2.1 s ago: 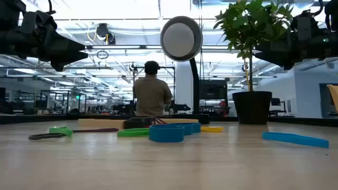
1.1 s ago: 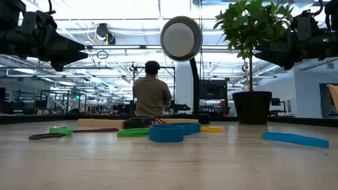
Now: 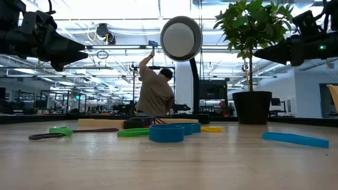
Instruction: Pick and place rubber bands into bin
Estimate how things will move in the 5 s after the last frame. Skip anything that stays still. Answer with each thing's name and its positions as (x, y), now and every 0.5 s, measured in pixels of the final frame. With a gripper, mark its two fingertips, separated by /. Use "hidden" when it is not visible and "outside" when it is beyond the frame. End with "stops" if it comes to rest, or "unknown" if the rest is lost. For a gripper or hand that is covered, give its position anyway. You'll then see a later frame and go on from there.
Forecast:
robot's right gripper: (255, 61)/(256, 57) (255, 61)/(256, 57) (255, 61)/(256, 57) (255, 49)/(256, 57) (255, 44)/(256, 55) (247, 37)/(248, 45) (227, 21)/(224, 29) (221, 47)/(214, 51) (263, 111)/(244, 110) (272, 133)/(256, 130) (275, 144)/(269, 143)

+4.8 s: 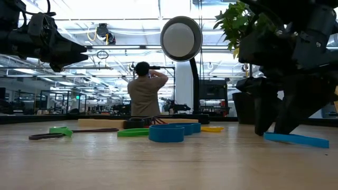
narrow blue rubber band: (296, 140) (293, 140) (248, 12) (320, 22) hidden hidden hidden hidden hidden hidden hidden
robot's right gripper: (277, 145)/(263, 141) (267, 134)/(267, 134) (236, 22)/(236, 22) (334, 32)/(334, 32) outside outside outside outside (273, 7)/(270, 21) outside outside

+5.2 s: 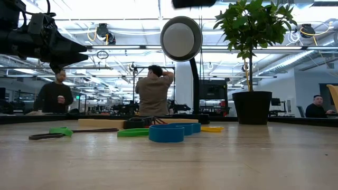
wide blue rubber band: (174, 132) (174, 132) (174, 132) (175, 132) (200, 86) (225, 41) (259, 8) (317, 24) hidden hidden hidden
yellow bin: (334, 97) (334, 97) (334, 97) (334, 97) (334, 97) (334, 97) (334, 97) (334, 97) (334, 97) (335, 93) (337, 88)
robot's right gripper: (172, 12)/(173, 15) (182, 100)/(181, 98) (190, 129)/(188, 126) (189, 127)/(189, 127) (181, 83)/(181, 83) outside outside outside outside outside outside

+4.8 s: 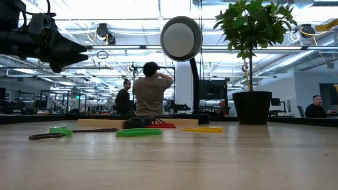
robot's right gripper: outside outside outside outside outside outside outside (327, 45)/(318, 53) (226, 38)/(225, 43) (207, 31)/(203, 36) (215, 102)/(207, 101)

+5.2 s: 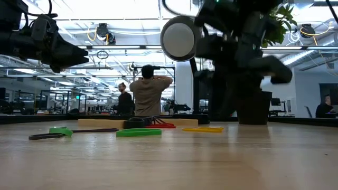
yellow rubber band: (203, 129) (203, 129) (203, 130) (200, 77) hidden hidden hidden hidden hidden hidden hidden
robot's left gripper: (89, 60)/(89, 54) (90, 67)/(90, 61) stops
robot's right gripper: (222, 121)/(213, 119) (232, 136)/(225, 134) (236, 140)/(236, 140) (203, 64)/(203, 64) outside outside outside outside outside outside outside

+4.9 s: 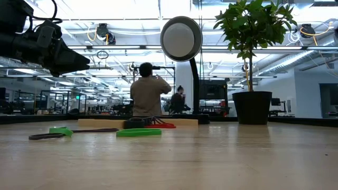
robot's left gripper: (90, 66)/(91, 61) (90, 67)/(90, 61) (90, 67)/(91, 61) (92, 61)/(92, 54) (92, 41)/(89, 30) (99, 30)/(95, 19) (123, 21)/(120, 9) (149, 27)/(149, 17) (154, 104)/(159, 101) (142, 120)/(147, 120) (136, 135)/(141, 136)
robot's right gripper: outside outside outside (334, 36)/(336, 51) outside/(275, 12) outside/(254, 3) outside/(255, 14) (279, 10)/(269, 24) (291, 16)/(277, 30) stops

